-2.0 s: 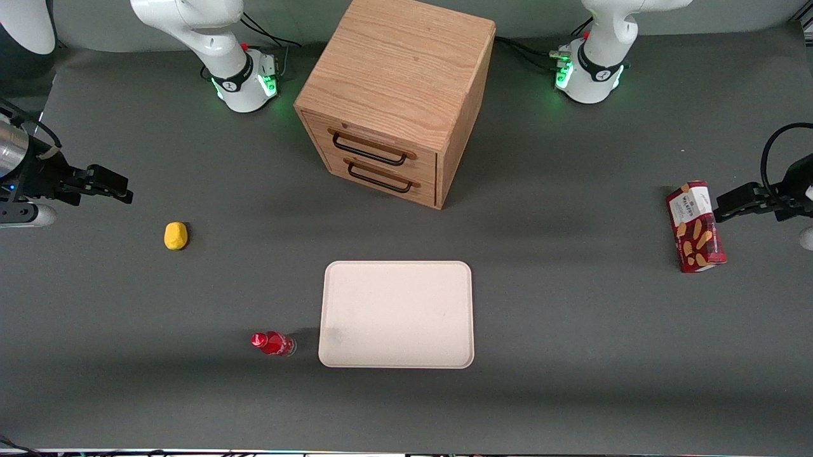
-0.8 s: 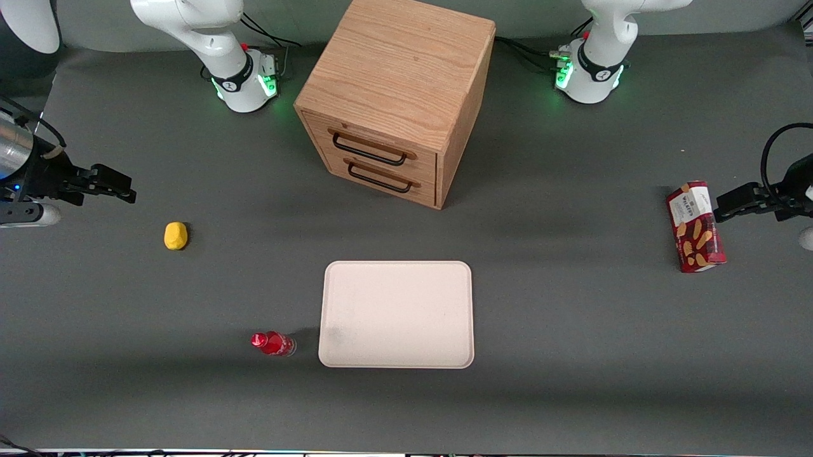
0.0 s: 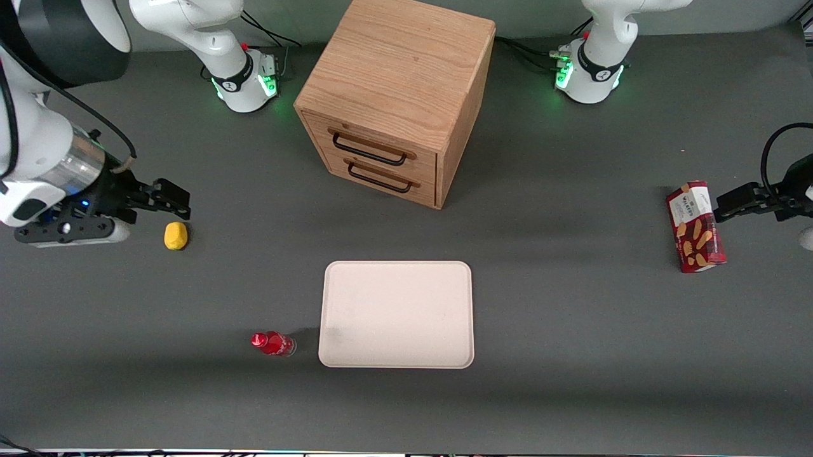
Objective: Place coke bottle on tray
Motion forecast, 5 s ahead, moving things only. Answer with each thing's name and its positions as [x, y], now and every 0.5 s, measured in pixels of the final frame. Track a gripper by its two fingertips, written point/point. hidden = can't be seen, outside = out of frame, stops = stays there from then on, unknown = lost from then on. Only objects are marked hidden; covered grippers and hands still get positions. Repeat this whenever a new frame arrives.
gripper: [137, 219]/[187, 215] [172, 259]/[222, 253] [202, 302]/[249, 296] [201, 315]/[247, 310] [205, 329]/[249, 325] [220, 341]/[262, 337] [233, 344]/[273, 341] [240, 345]/[279, 341] [251, 346]/[273, 344] [256, 346]/[269, 344] [247, 336]/[260, 334]

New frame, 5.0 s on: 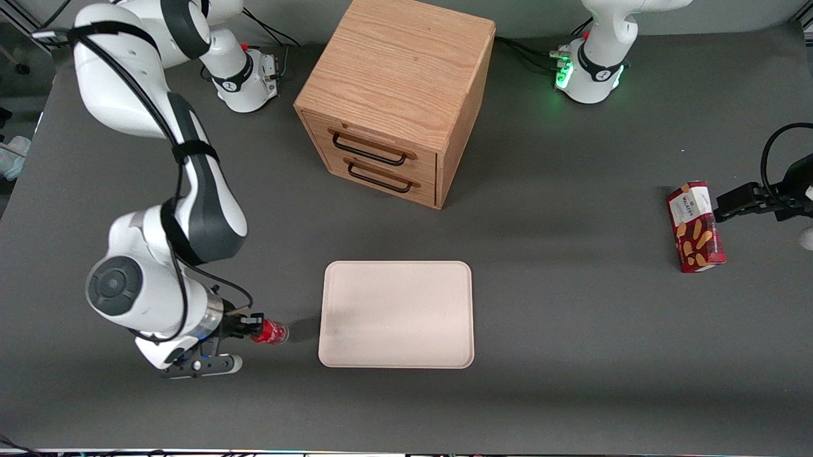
red coke bottle: [266, 331] [242, 301] [223, 261] [250, 251] [280, 261] [310, 271] [334, 285] [338, 304] stops
gripper: [244, 334]/[258, 332] [213, 302]/[229, 300] [183, 254]/[201, 252] [228, 239]/[245, 237] [281, 222]/[298, 221] [299, 247]/[315, 247] [315, 279]/[330, 279] [326, 301]/[339, 302] [320, 307]/[333, 308] [322, 308]/[335, 309] [309, 308]/[345, 311]

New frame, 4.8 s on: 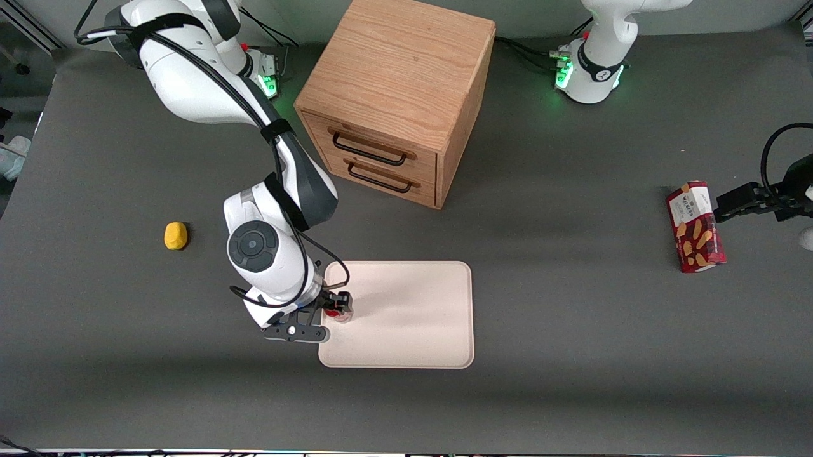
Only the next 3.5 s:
gripper: [314, 308]/[342, 310] [299, 297]/[339, 300] [260, 245]/[306, 249] [207, 205]/[255, 209] [152, 199]/[201, 199] [106, 205]/[156, 202] [80, 205]/[130, 200] [69, 206]/[119, 202]

